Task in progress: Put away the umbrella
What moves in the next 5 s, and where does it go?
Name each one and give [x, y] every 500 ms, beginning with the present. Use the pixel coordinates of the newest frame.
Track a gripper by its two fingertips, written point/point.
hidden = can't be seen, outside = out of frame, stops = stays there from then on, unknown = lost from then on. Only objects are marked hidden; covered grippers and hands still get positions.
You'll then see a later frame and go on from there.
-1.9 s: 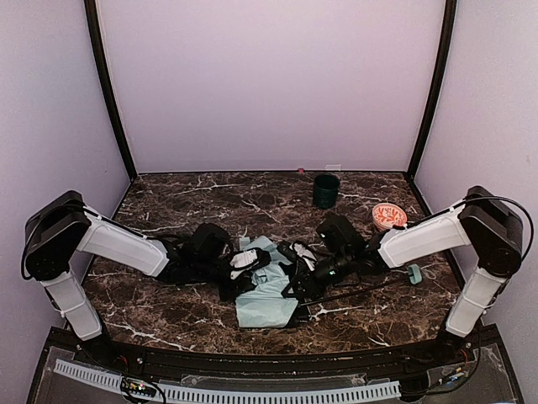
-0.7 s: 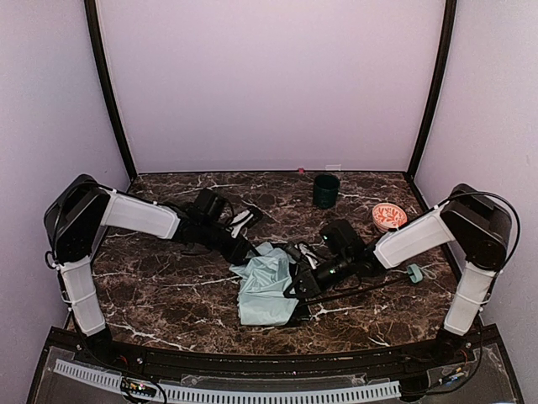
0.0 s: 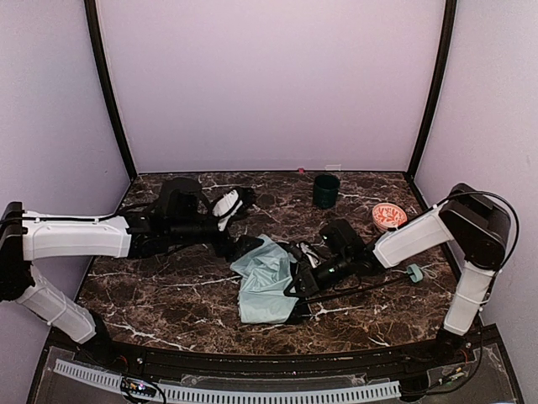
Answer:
robot's left gripper: [246, 214]/[261, 240] [237, 236]/[247, 258] [234, 245]/[241, 269] [256, 273]/[258, 293] [270, 289]/[271, 296] [258, 289]/[259, 289] [243, 261]/[247, 292] [253, 282]/[254, 286] [248, 266]/[248, 266] [241, 242]/[252, 270] [229, 264]/[240, 289]
robot's right gripper: [287, 293]/[290, 293] [300, 273]/[311, 263] [305, 268]/[310, 259] [305, 262]/[311, 254] [300, 277]/[300, 277] [316, 264]/[316, 264] [314, 273]/[314, 270] [306, 267]/[305, 265] [314, 264]/[314, 264] [310, 265]/[309, 265] [304, 239]/[309, 234]

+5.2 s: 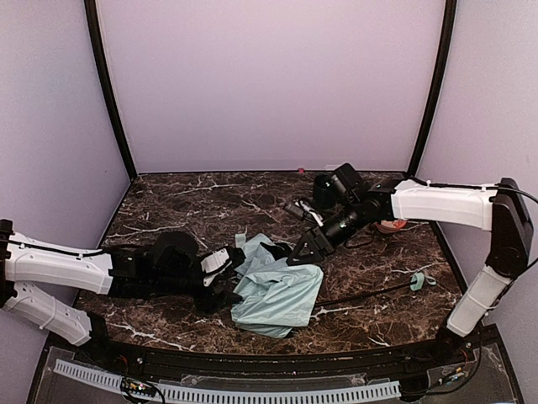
mint green folding umbrella: [284, 287] [290, 283] [290, 282] [290, 282] [290, 282] [290, 282] [289, 281] [287, 279] [280, 279] [272, 274] [272, 274]
robot's left gripper: [231, 277]/[241, 299] [244, 279]/[244, 280] [239, 260]/[250, 282] [272, 271]/[275, 286] [279, 287]/[280, 291] [274, 287]/[274, 288] [265, 291]/[265, 291] [255, 289]/[255, 290] [251, 277]/[251, 277] [243, 266]/[244, 266] [247, 270]/[247, 270]
robot's right gripper: [288, 264]/[294, 259] [309, 259]/[309, 259] [304, 253]/[304, 253] [303, 250]/[304, 250] [306, 250]/[306, 250] [304, 257]/[309, 257] [311, 251]/[311, 251] [312, 255]/[312, 255] [301, 258]/[305, 256] [289, 243]/[297, 231] [266, 299]/[272, 278]

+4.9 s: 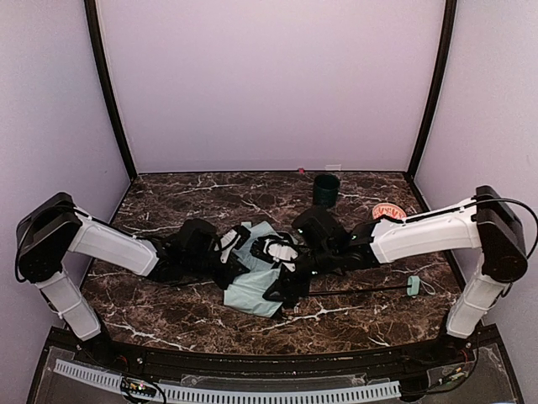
mint green folding umbrella: [272, 274] [274, 274] [278, 274] [283, 274] [291, 273] [295, 273] [296, 273] [296, 273] [296, 272] [295, 271] [291, 269]
robot's left gripper: [247, 270]/[247, 270] [233, 247]/[249, 262] [247, 258]/[250, 295] [261, 280]/[254, 311] [272, 293]/[269, 307] [273, 294]/[271, 303] [272, 297]/[271, 305] [271, 297]/[270, 305] [270, 297]/[269, 304] [270, 296]/[269, 303] [256, 288]/[254, 304]
robot's right gripper: [265, 296]/[271, 274] [272, 293]/[273, 290] [279, 295]/[279, 293] [281, 296]/[282, 294] [291, 272]/[294, 267] [307, 289]/[311, 270] [295, 311]/[295, 276] [292, 314]/[290, 282] [290, 323]/[289, 282] [290, 315]/[291, 287] [289, 301]/[289, 295]

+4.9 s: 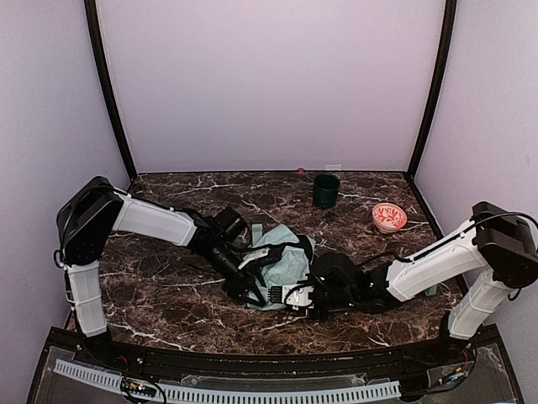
robot's left gripper: [264, 293]/[262, 305] [242, 272]/[240, 300] [260, 271]/[257, 300] [269, 220]/[275, 240] [263, 236]/[277, 250] [276, 247]/[277, 248] [283, 240]/[284, 240] [281, 229]/[286, 245] [272, 219]/[276, 230] [285, 249]/[285, 250] [302, 261]/[302, 261]
robot's right gripper: [289, 302]/[289, 294] [289, 299]/[289, 297] [294, 309]/[292, 285] [293, 248]/[300, 235] [290, 271]/[298, 265] [291, 260]/[298, 254] [303, 232]/[312, 228] [304, 234]/[304, 234] [302, 220]/[302, 220] [298, 209]/[298, 209] [298, 200]/[298, 200]

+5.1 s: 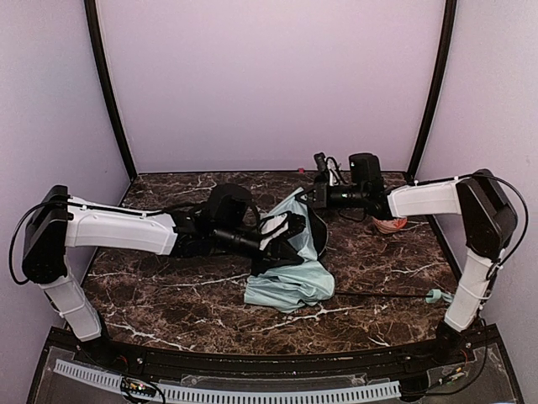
mint green folding umbrella: [301, 264] [301, 266] [301, 270] [301, 270] [302, 270] [304, 274] [308, 273] [308, 273] [308, 273] [305, 273] [302, 274]
robot's left gripper: [302, 261]/[302, 261] [300, 256]/[300, 256] [301, 253]/[301, 253] [300, 250]/[302, 259] [260, 225]/[267, 242] [282, 267]/[284, 284] [274, 270]/[276, 286] [281, 251]/[279, 279] [293, 269]/[287, 298] [302, 271]/[297, 302] [304, 274]/[304, 275]
robot's right gripper: [296, 198]/[296, 198] [308, 185]/[319, 185] [313, 238]/[322, 242] [305, 236]/[305, 236] [319, 245]/[319, 245] [320, 257]/[320, 257] [331, 269]/[331, 269] [330, 246]/[338, 243] [299, 259]/[305, 253] [292, 273]/[295, 271] [290, 278]/[292, 277]

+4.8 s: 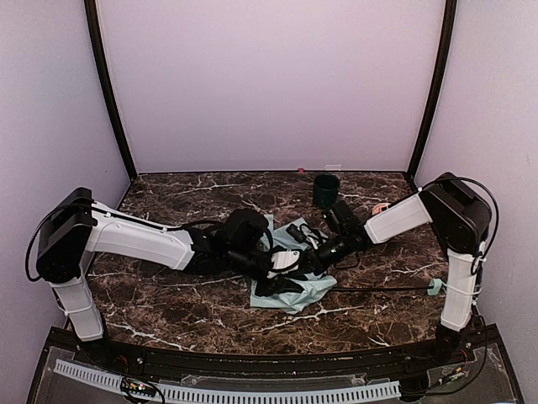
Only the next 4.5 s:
robot's left gripper: [305, 280]/[304, 290] [284, 243]/[284, 243] [279, 272]/[279, 272] [279, 271]/[279, 271] [264, 241]/[274, 255] [284, 244]/[282, 283] [286, 271]/[278, 304] [284, 283]/[281, 297] [275, 291]/[274, 296] [275, 292]/[274, 295]
robot's right gripper: [289, 276]/[292, 275] [293, 286]/[294, 285] [305, 265]/[310, 263] [300, 257]/[311, 253] [301, 270]/[301, 270] [298, 273]/[298, 273] [296, 274]/[296, 274] [308, 248]/[313, 247] [313, 268]/[318, 252] [286, 310]/[288, 270]

